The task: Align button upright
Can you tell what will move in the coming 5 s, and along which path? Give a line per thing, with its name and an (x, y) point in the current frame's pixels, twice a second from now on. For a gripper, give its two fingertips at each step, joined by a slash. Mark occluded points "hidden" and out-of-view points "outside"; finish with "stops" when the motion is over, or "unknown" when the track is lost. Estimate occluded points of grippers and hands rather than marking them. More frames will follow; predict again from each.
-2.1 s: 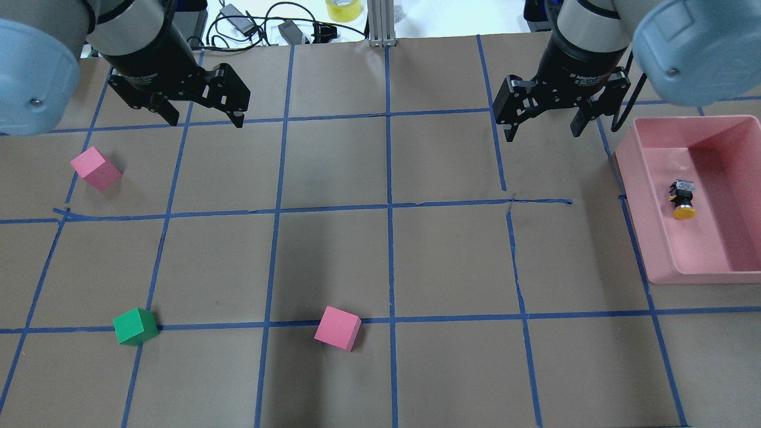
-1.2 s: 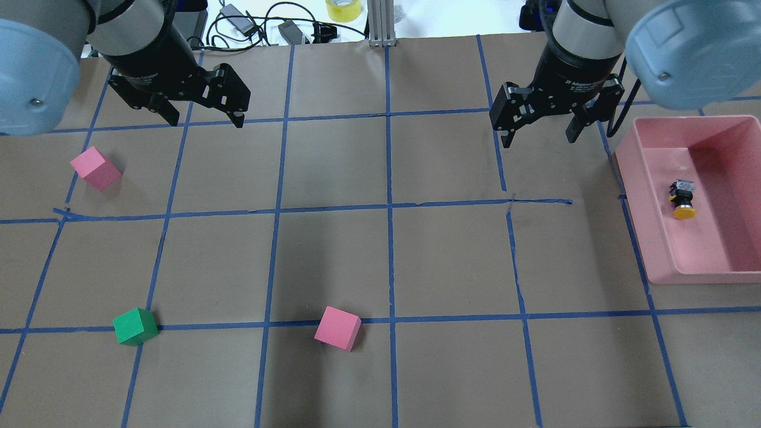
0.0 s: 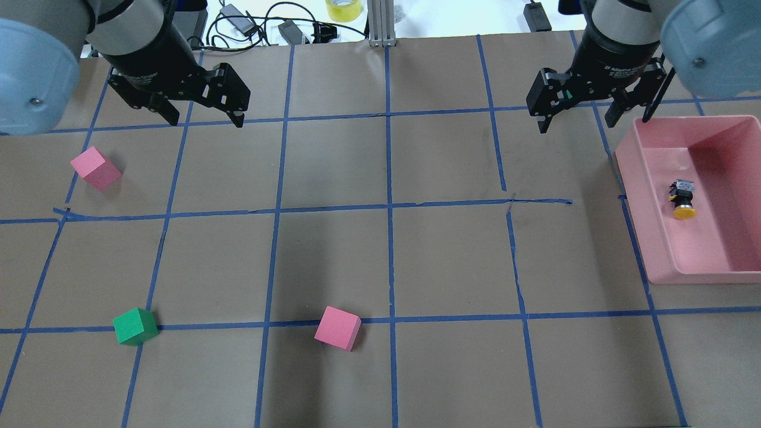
yellow and black push button: (683, 199) (683, 199) (683, 199) (683, 199) (683, 199) (683, 199) (684, 200) (699, 180) (710, 152) (601, 143) (491, 135)
robot's right gripper: (541, 129)/(603, 125) (616, 119)/(677, 113) (665, 135)/(722, 135) (668, 170)/(718, 170) (669, 192)/(716, 192) (667, 201)/(708, 201) (668, 206)/(695, 207) (685, 193)/(705, 194) (700, 162)/(721, 162) (626, 123)/(646, 121) (484, 137)/(501, 136)

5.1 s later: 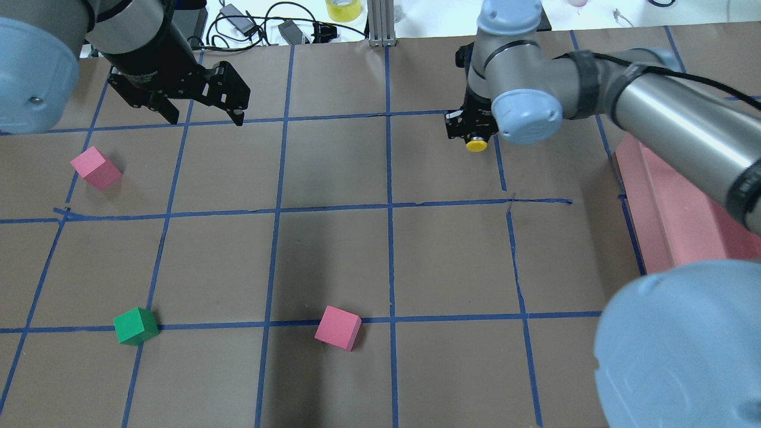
yellow and black push button: (474, 133) (429, 147) (383, 161) (376, 166) stops
robot's left gripper: (179, 120)/(239, 121) (179, 120)/(239, 121) (179, 120)/(239, 121) (178, 120)/(239, 120) (179, 123)/(239, 124) (191, 137)/(249, 135) (217, 158)/(272, 149) (266, 172)/(314, 162) (301, 174)/(346, 166) (325, 180)/(368, 176) (343, 187)/(383, 182)
robot's right gripper: (467, 141)/(484, 140) (405, 158)/(421, 156) (371, 168)/(386, 167) (368, 172)/(384, 171) (359, 163)/(399, 156) (397, 153)/(439, 141) (473, 134)/(522, 124) (489, 128)/(544, 118) (497, 144)/(554, 135) (504, 164)/(563, 155) (506, 164)/(565, 155)

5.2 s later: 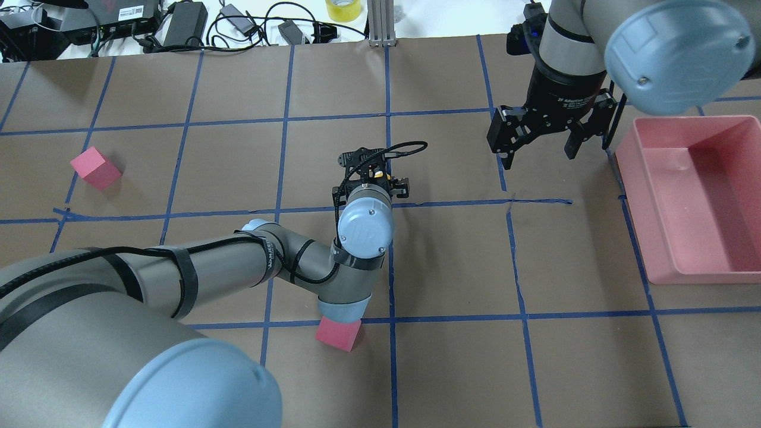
yellow and black push button: (379, 168) hidden hidden hidden hidden hidden (373, 168) (383, 179) (387, 187) (388, 192) (390, 197)
robot's left gripper: (351, 184)/(391, 179) (358, 176)/(397, 170) (361, 178)/(396, 172) (370, 174)/(388, 171) (371, 165)/(389, 163) (366, 165)/(384, 164) (364, 174)/(384, 171) (377, 185)/(395, 176) (387, 200)/(401, 186) (399, 208)/(411, 193) (394, 207)/(406, 192)

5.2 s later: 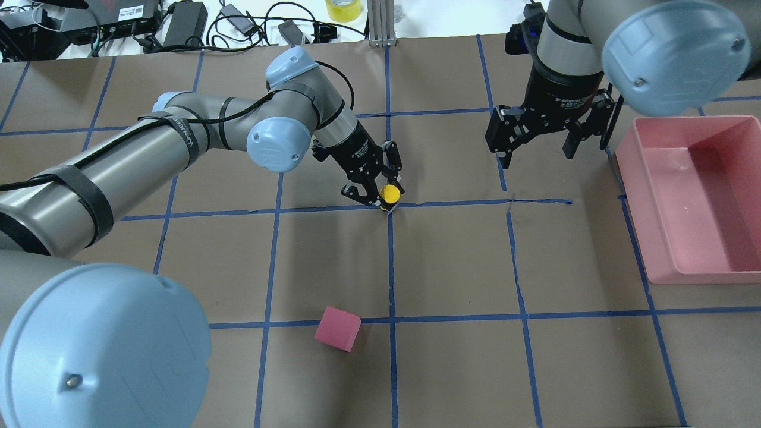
robot's left gripper: (389, 207)/(400, 192) (393, 207)/(405, 192) (393, 208)/(404, 193) (383, 212)/(408, 181) (355, 185)/(388, 154) (302, 171)/(349, 150) (252, 153)/(308, 150) (214, 138)/(275, 139) (188, 143)/(249, 144) (176, 144)/(238, 145) (179, 142)/(240, 143)
robot's right gripper: (505, 163)/(564, 155) (504, 163)/(563, 155) (504, 163)/(562, 155) (502, 164)/(561, 155) (502, 164)/(561, 155) (503, 164)/(561, 155) (502, 164)/(561, 155) (502, 160)/(561, 152) (505, 147)/(563, 138) (512, 144)/(571, 136) (513, 146)/(572, 139)

